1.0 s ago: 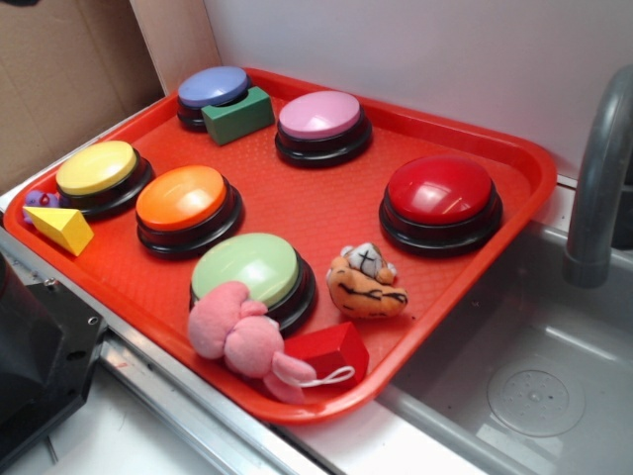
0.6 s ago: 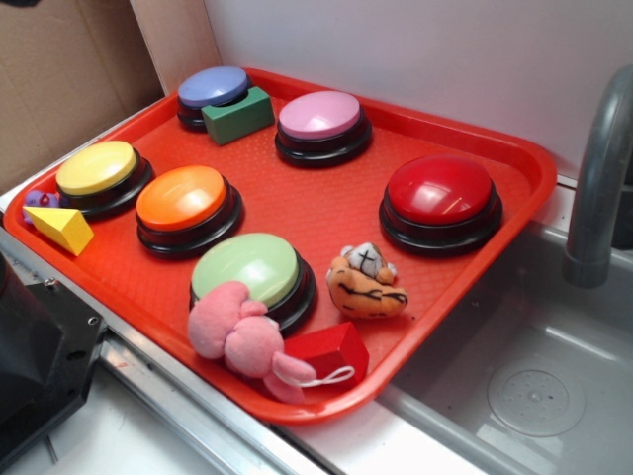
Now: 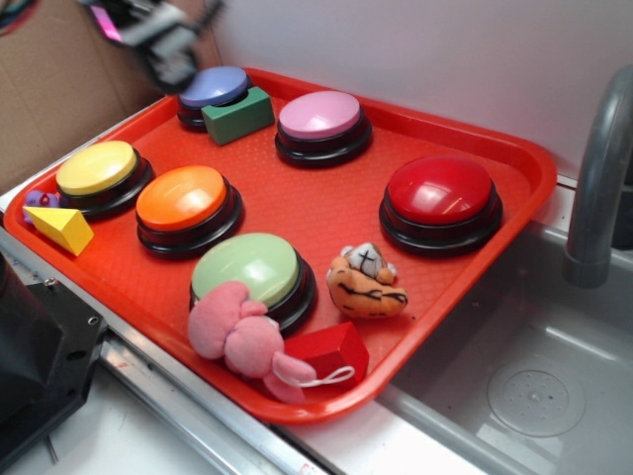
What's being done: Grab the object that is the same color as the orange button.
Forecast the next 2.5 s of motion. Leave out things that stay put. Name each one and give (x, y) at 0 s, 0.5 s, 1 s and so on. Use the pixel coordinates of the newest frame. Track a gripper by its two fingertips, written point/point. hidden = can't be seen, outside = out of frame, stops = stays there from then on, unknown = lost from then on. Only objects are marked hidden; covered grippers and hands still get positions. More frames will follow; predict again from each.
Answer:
orange plush tiger: (365, 285) (365, 285) (365, 285) (367, 286) (364, 271) (350, 241)
robot's right gripper: (155, 53)/(195, 84) (308, 155)/(358, 198) (324, 244)/(376, 287) (343, 261)/(391, 306) (354, 268)/(394, 309) (343, 265)/(371, 290)

